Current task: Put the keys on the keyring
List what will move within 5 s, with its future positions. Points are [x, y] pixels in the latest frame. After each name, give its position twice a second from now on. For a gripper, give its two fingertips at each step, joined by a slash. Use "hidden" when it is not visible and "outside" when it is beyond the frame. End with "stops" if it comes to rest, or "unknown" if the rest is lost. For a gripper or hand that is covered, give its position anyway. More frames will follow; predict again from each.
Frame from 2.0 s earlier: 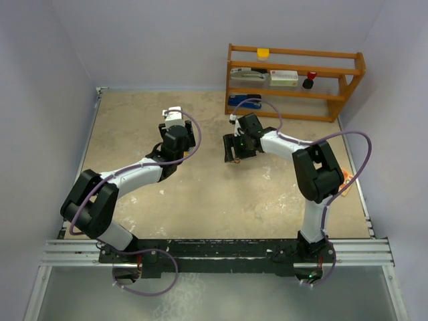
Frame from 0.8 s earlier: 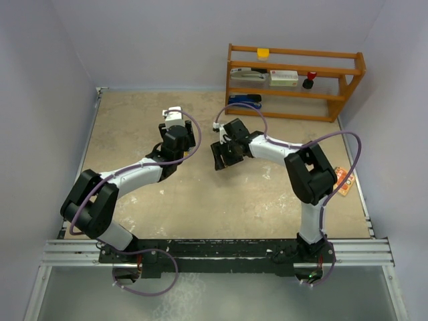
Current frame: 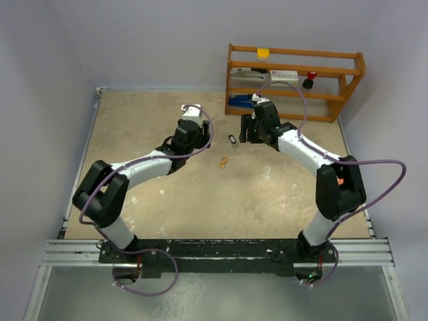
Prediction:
key with black tag: [233, 141] [233, 143] [233, 143] [233, 144] [233, 146] [234, 148] [235, 148] stops
robot's left gripper: [196, 134]/[210, 135] [208, 143]/[222, 146] [205, 141]/[219, 143] stops
robot's right gripper: [239, 138]/[253, 138] [232, 140]/[245, 139] [228, 138]/[238, 137] [229, 140]/[235, 139] [230, 143]/[234, 143] [232, 144]/[237, 144] [231, 144]/[235, 144] [230, 145]/[234, 144] stops

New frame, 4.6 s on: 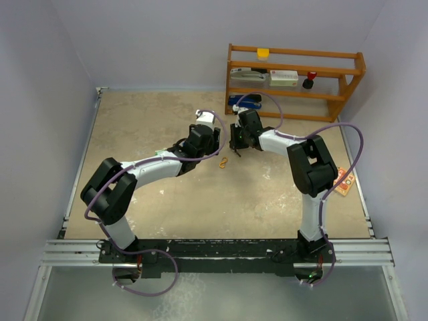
key with black tag: [235, 148] [235, 152] [233, 151] [237, 145] [244, 141] [248, 138] [249, 139] [251, 138] stops
robot's left gripper: [203, 140]/[217, 142] [203, 140]/[216, 142] [203, 140]/[217, 143] [207, 142]/[220, 144] [217, 156]/[229, 158] [218, 159]/[229, 162] [219, 159]/[227, 161] [223, 157]/[225, 157] [220, 157]/[223, 158] [213, 156]/[221, 158] [215, 155]/[223, 157]
robot's right gripper: [230, 146]/[234, 146] [232, 146]/[232, 146] [235, 144]/[235, 144] [240, 136]/[240, 136] [247, 133]/[247, 133] [251, 130]/[251, 130] [251, 131]/[252, 131] [254, 130]/[254, 130] stops

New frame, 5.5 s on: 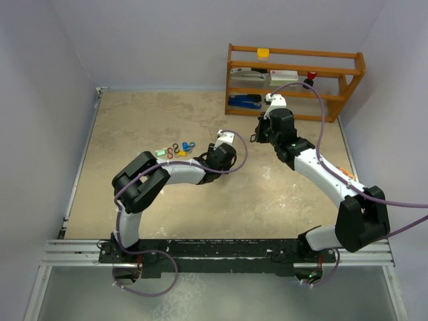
orange S-shaped keyring clip: hidden hidden hidden hidden hidden [227, 132] [226, 132] [227, 131] [226, 130] [221, 133] [213, 139]
key with black tag: [253, 138] [254, 138] [252, 139] [247, 139] [237, 139] [231, 141] [230, 141] [231, 141] [228, 142] [222, 146] [215, 148]
robot's left gripper: [215, 160]/[225, 163] [219, 161]/[223, 162] [218, 159]/[219, 159] [214, 131]/[215, 131] [222, 131]/[223, 131] [228, 132]/[229, 133] [227, 133]/[229, 133] [228, 132]/[229, 132] [228, 130]/[229, 130] [220, 134]/[221, 134] [208, 144]/[209, 144]
robot's right gripper: [256, 129]/[256, 129] [257, 130]/[257, 130] [257, 130]/[257, 130] [249, 131]/[249, 131] [236, 132]/[236, 132] [230, 135]/[230, 135] [229, 135]/[229, 135] [229, 135]/[229, 135] [229, 135]/[229, 135] [233, 131]/[250, 129] [238, 131]/[257, 129]

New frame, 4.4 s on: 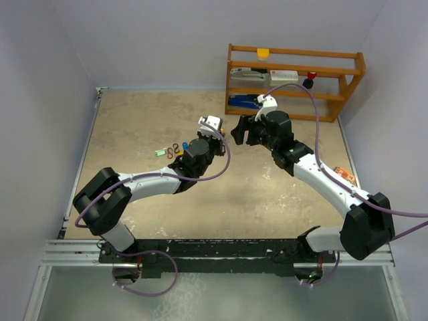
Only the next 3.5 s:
orange S-shaped keyring clip: [222, 132] [214, 138] [208, 144] [207, 144] [205, 148] stops
key with black tag: [223, 145] [216, 148] [210, 151] [209, 155] stops
robot's left gripper: [223, 133]/[224, 133] [207, 143]/[208, 144] [210, 145]/[211, 146] [207, 144]/[211, 146] [189, 134]/[204, 136] [176, 130]/[193, 129] [153, 125]/[172, 120] [139, 128]/[158, 121]
robot's right gripper: [232, 132]/[248, 129] [238, 131]/[257, 129] [239, 131]/[258, 129] [238, 131]/[258, 129] [238, 131]/[257, 129] [236, 132]/[259, 130] [251, 128]/[274, 132] [263, 130]/[284, 138]

